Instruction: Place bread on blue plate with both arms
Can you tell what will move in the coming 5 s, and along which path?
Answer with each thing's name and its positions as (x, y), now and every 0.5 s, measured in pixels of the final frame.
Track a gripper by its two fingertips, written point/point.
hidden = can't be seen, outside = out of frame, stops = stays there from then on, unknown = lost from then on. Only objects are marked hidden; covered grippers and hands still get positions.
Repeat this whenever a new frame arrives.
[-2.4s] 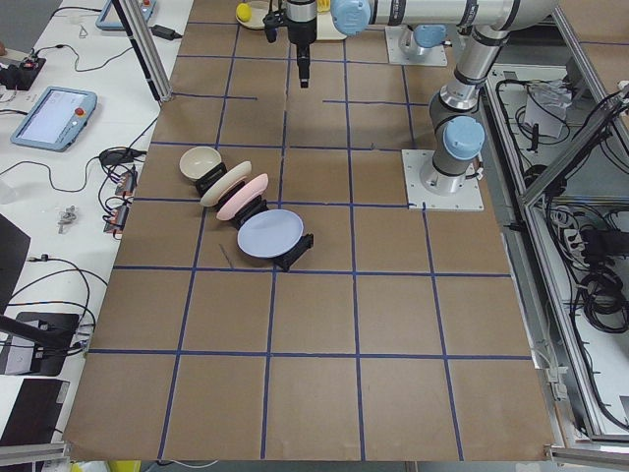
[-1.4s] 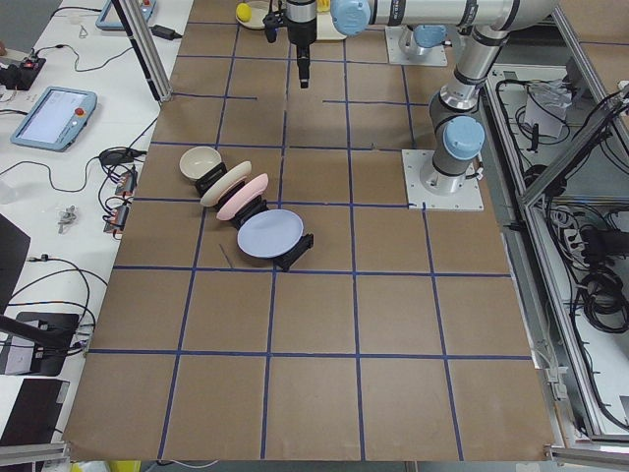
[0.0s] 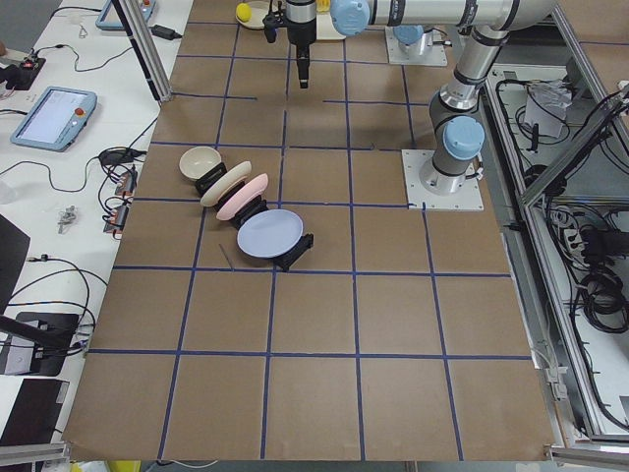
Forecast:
blue plate: (270, 233) (270, 233) (270, 233) (270, 233) (270, 233) (270, 233) (270, 233) (270, 233) (270, 233) (270, 233) (282, 222)
robot's left gripper: (304, 89)/(304, 70) (304, 91)/(304, 73) (301, 115)/(302, 94) (301, 153)/(306, 128) (290, 199)/(298, 171) (269, 231)/(280, 203) (252, 254)/(265, 226) (241, 265)/(253, 237) (243, 269)/(254, 243) (252, 264)/(259, 244) (257, 254)/(258, 251)
robot's right gripper: (313, 1)/outside (313, 9)/outside (315, 7)/outside (320, 8)/outside (323, 10)/(321, 0) (324, 10)/(323, 5) (323, 6)/(323, 5) outside outside outside outside

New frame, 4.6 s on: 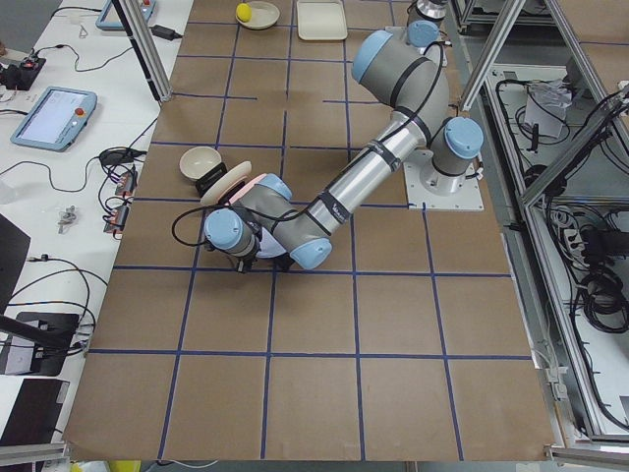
blue plate: (270, 233) (286, 219) (301, 205) (315, 189) (320, 162) (324, 135) (322, 116) (315, 103) (308, 92) (304, 93) (300, 94)
robot's left gripper: (253, 262)/(259, 246) (258, 253)/(259, 251) (274, 241)/(275, 239) (304, 211)/(305, 209) (322, 186)/(323, 184) (317, 158)/(318, 156) (310, 129)/(310, 127) (301, 116)/(302, 114) (296, 108)/(297, 107) (292, 105)/(293, 103) (285, 109)/(285, 108)

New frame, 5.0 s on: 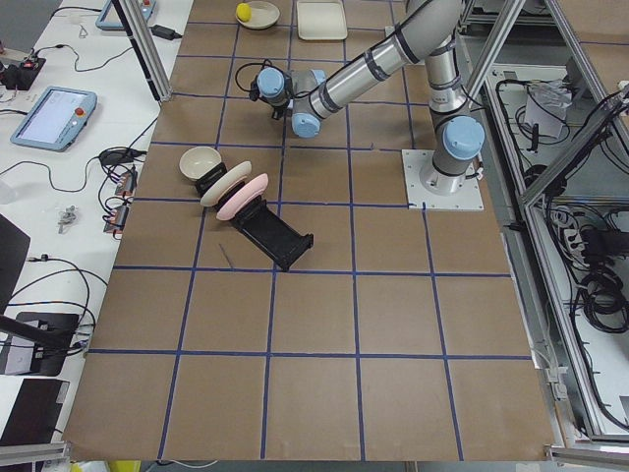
yellow bread: hidden hidden hidden (298, 14) (297, 42) hidden hidden hidden (301, 91) stops
robot's left gripper: (285, 109)/(285, 108) (284, 109)/(287, 103) (281, 114)/(288, 95) stops
robot's right gripper: outside outside outside (308, 22)/(308, 21) (310, 53)/(309, 52) (311, 77)/(311, 76) (310, 91)/(310, 90) (310, 93)/(309, 90) (310, 94)/(306, 80) (299, 75)/(296, 61) (281, 29)/(282, 16)

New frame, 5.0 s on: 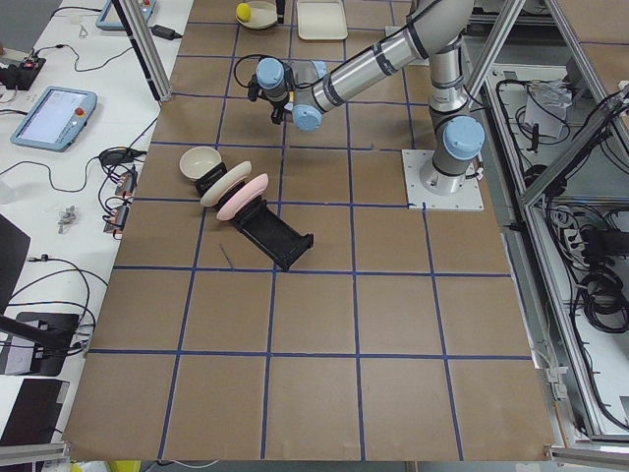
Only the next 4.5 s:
robot's left gripper: (281, 119)/(286, 97) (281, 119)/(286, 97) (280, 119)/(286, 97) (280, 119)/(286, 96) (280, 119)/(286, 96) (280, 119)/(286, 96) (277, 122)/(283, 100) (276, 111)/(281, 89) (278, 99)/(283, 80) (285, 81)/(288, 62)
robot's right gripper: (281, 25)/(282, 12) outside outside outside outside stops

